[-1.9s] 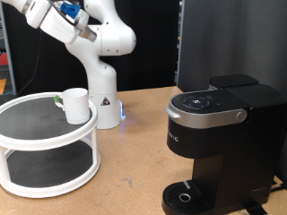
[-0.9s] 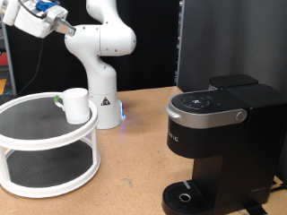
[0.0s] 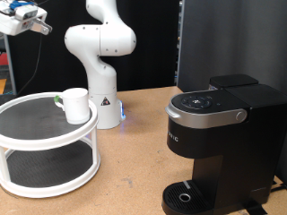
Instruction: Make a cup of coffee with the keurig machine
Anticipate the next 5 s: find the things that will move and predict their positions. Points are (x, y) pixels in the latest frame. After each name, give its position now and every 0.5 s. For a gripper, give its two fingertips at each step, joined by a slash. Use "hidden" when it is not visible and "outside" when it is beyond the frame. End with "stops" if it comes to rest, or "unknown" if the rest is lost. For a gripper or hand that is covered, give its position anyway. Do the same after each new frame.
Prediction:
white mug with green-marked handle: (75, 106) (75, 106) (75, 106) (75, 106) (75, 106) (75, 106) (75, 106) (75, 106) (75, 106) (74, 105) (75, 98)
robot gripper: (48, 32)/(51, 29) (46, 38)/(49, 35) (49, 60)/(53, 57) (56, 73)/(60, 70) (58, 85)/(64, 80) (54, 94)/(66, 86) (55, 103)/(68, 93) (57, 104)/(67, 95) (59, 105)/(66, 97) (61, 104)/(64, 99) (62, 97)/(64, 94)

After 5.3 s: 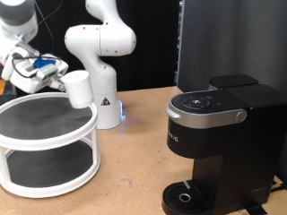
white mug with green-marked handle: (78, 89) (78, 69) (92, 82) (113, 95) (125, 108) (130, 120) (135, 131) (137, 139) (139, 146) (143, 153) (152, 159)
robot gripper: (63, 88)/(65, 85) (64, 69)/(67, 66) (77, 82)/(80, 78) (98, 95)/(101, 90) (110, 106)/(113, 101) (115, 116)/(118, 112) (121, 127)/(124, 123) (123, 134)/(126, 130) (124, 142)/(127, 137) (129, 148)/(132, 144) (138, 154)/(141, 149)

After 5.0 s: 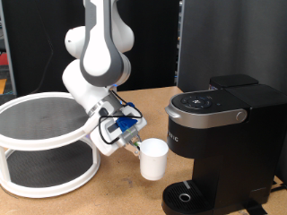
white mug with green-marked handle: (152, 159) (164, 163) (174, 168) (180, 175) (182, 179) (184, 182) stops
robot gripper: (138, 154)/(141, 149) (149, 159)/(152, 155) (159, 164)/(162, 160) (165, 171)/(168, 166) (168, 175)/(171, 171) (167, 179)/(173, 170) (162, 178)/(172, 163) (157, 165)/(168, 148) (154, 150)/(164, 132) (151, 137)/(161, 119) (150, 123)/(160, 105)

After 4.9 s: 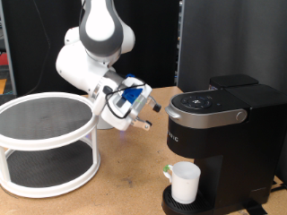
robot gripper: (149, 127)/(158, 109) (156, 106)/(165, 88) (162, 84)/(172, 66) (170, 54)/(178, 38) (178, 38)/(187, 15) (183, 44)/(193, 17) (187, 55)/(198, 26) (177, 62)/(188, 36) (169, 67)/(177, 44) (169, 59)/(165, 44) (178, 59)/(170, 48)

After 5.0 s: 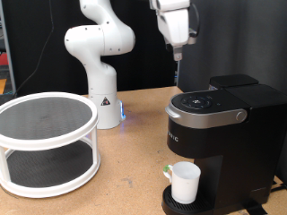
robot gripper: (178, 59)/(170, 48) (191, 59)/(185, 46) (207, 60)/(191, 49) (219, 60)/(204, 46) (224, 54)/(203, 42) (225, 50)/(202, 38) (220, 67)/(198, 50) (215, 78)/(198, 65) (210, 90)/(199, 81) (207, 94)/(198, 88) (204, 97)/(198, 92)

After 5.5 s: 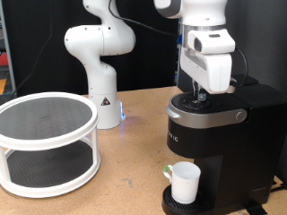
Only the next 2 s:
robot gripper: (201, 100)/(197, 97) (197, 100)/(193, 97) stops

